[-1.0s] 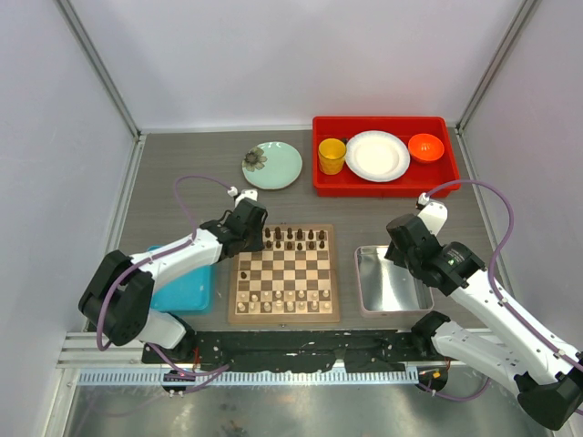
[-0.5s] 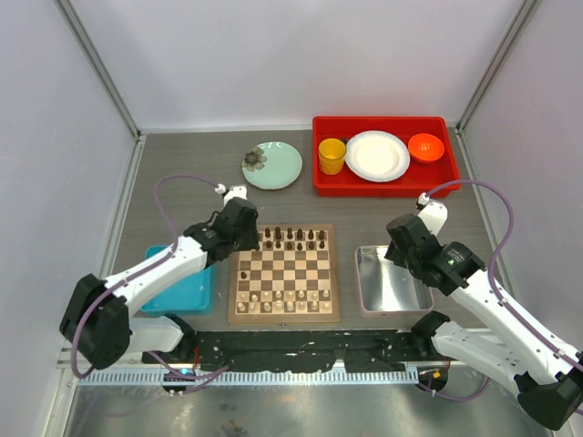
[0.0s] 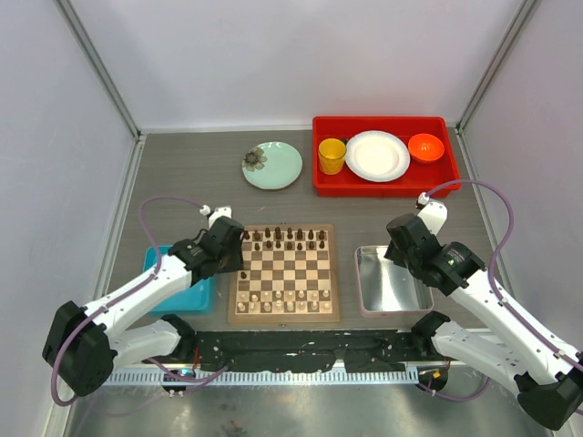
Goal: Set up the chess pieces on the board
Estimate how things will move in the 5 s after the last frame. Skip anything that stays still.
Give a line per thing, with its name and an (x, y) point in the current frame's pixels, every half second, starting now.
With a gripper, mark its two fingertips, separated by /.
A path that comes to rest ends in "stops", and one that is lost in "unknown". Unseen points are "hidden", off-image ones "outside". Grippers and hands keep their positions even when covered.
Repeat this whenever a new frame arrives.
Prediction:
dark chess pawn: (243, 275) hidden hidden hidden hidden hidden hidden hidden hidden hidden (246, 245)
robot's left gripper: (230, 263)/(241, 261) (235, 270)/(246, 269) (241, 272)/(247, 272) (241, 266)/(245, 266) (243, 243)/(246, 243) (244, 240)/(247, 240) (244, 240)/(247, 240) (244, 241)/(247, 241) (243, 242)/(248, 241) (240, 240)/(250, 239) (223, 218)/(249, 214)
robot's right gripper: (392, 247)/(406, 252) (392, 247)/(406, 252) (392, 247)/(406, 252) (392, 247)/(406, 252) (392, 247)/(406, 252) (392, 247)/(406, 252) (392, 247)/(406, 252) (392, 247)/(406, 252) (392, 247)/(406, 252) (392, 247)/(406, 252) (382, 239)/(413, 249)

